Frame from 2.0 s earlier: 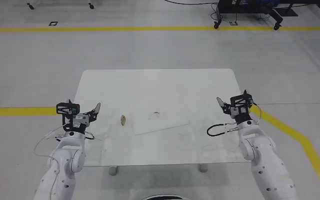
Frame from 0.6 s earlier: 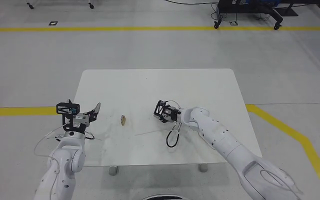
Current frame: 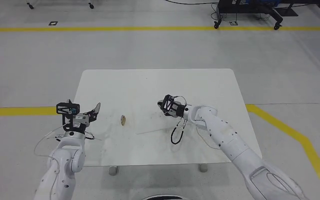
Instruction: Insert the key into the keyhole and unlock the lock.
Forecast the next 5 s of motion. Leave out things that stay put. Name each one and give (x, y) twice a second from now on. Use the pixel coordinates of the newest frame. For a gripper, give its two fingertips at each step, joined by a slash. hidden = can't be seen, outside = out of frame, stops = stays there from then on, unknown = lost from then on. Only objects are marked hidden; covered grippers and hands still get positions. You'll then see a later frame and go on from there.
small silver key: hidden (172, 101) (173, 101) (166, 101) (152, 107) (142, 112) (140, 113) (139, 114) stops
robot's left gripper: (69, 101)/(102, 104) (69, 101)/(102, 104) (71, 101)/(103, 104) (92, 103)/(109, 105) (118, 110)/(122, 116) (130, 114)/(134, 122) (135, 117)/(137, 119) (137, 117)/(137, 117) (136, 117)/(138, 119) (138, 118)/(139, 119) (134, 115)/(134, 116)
robot's right gripper: (158, 105)/(158, 105) (174, 99)/(175, 99) (174, 99)/(174, 99) (169, 97)/(169, 97) (155, 101)/(155, 101) (144, 106)/(144, 106) (140, 109)/(140, 109) (138, 110)/(138, 110) stops

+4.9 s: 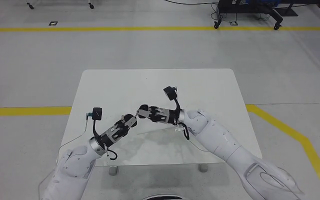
small silver key: (137, 114) (138, 117) (150, 106) (152, 105) (153, 104) (153, 104) (153, 104) (154, 101) (157, 95) (156, 94) (159, 93)
brass padlock: (123, 120) hidden (123, 120) (123, 120) (123, 120) (124, 120) (126, 119) (129, 120) (134, 122) (136, 117) (140, 108)
robot's left gripper: (135, 117)/(135, 117) (132, 115)/(133, 115) (117, 108)/(118, 113) (107, 115)/(130, 128) (115, 113)/(130, 120) (123, 117)/(124, 117) (125, 116)/(125, 116) (125, 115)/(125, 115) (132, 116)/(132, 116) (133, 115)/(133, 115) (139, 104)/(138, 103)
robot's right gripper: (138, 111)/(138, 111) (141, 117)/(141, 117) (153, 107)/(153, 106) (155, 105)/(155, 105) (155, 105)/(155, 105) (155, 105)/(155, 105) (155, 105)/(155, 105) (155, 105)/(155, 105) (161, 95)/(161, 95) (155, 97)/(155, 97) (164, 93)/(164, 93)

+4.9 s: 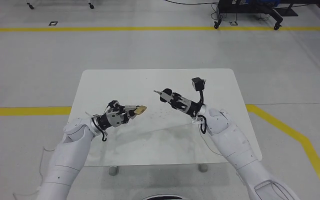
small silver key: (158, 92) (165, 94) (161, 97) (156, 99) (155, 100) (155, 100) (155, 101) (153, 101) (152, 101) (150, 102) (148, 102)
brass padlock: (138, 109) (145, 100) (143, 95) (145, 95) (145, 96) (145, 96) (146, 97) (146, 98) (145, 98) stops
robot's left gripper: (137, 107)/(137, 107) (144, 98)/(144, 98) (142, 92)/(141, 92) (141, 93)/(141, 93) (141, 93)/(141, 93) (142, 93)/(142, 93) (142, 94)/(142, 94) (143, 95)/(143, 94) (143, 95)/(143, 94) (140, 92)/(140, 92) (145, 97)/(145, 97)
robot's right gripper: (161, 93)/(161, 93) (167, 96)/(167, 96) (164, 98)/(164, 97) (159, 101)/(159, 101) (157, 101)/(157, 101) (157, 101)/(157, 101) (158, 100)/(158, 101) (155, 102)/(155, 102) (153, 101)/(153, 102) (162, 96)/(160, 103) (167, 98)/(162, 100)

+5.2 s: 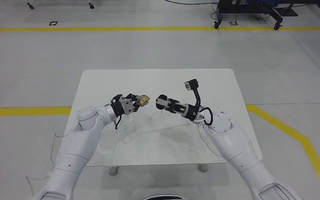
small silver key: (147, 102) (145, 101) (143, 99) (141, 98) (140, 95) (141, 96) (141, 96) (142, 97) (143, 97) stops
brass padlock: (143, 100) (141, 98) (139, 96) (138, 94) (135, 91) (136, 91) (136, 91) (136, 92) (138, 93) stops
robot's left gripper: (146, 97)/(146, 96) (145, 96)/(145, 95) (145, 98)/(145, 98) (140, 91)/(140, 90) (136, 85)/(136, 85) stops
robot's right gripper: (157, 100)/(157, 100) (147, 104)/(147, 104) (144, 103)/(144, 103) (146, 102)/(146, 101) (152, 103)/(150, 103) (143, 99)/(141, 103) (142, 98)/(140, 101) (142, 98)/(142, 99) (145, 97)/(145, 97) (148, 96)/(146, 98) (149, 97)/(148, 97)

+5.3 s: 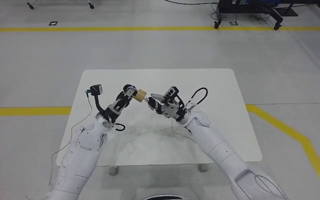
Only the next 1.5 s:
small silver key: (145, 98) (142, 110) (154, 114) (152, 110)
brass padlock: (138, 94) (141, 104) (152, 108) (152, 105)
robot's left gripper: (135, 86)/(135, 86) (143, 94)/(143, 94) (150, 105)/(151, 106) (136, 102)/(154, 104)
robot's right gripper: (153, 93)/(148, 100) (187, 79)/(167, 94) stops

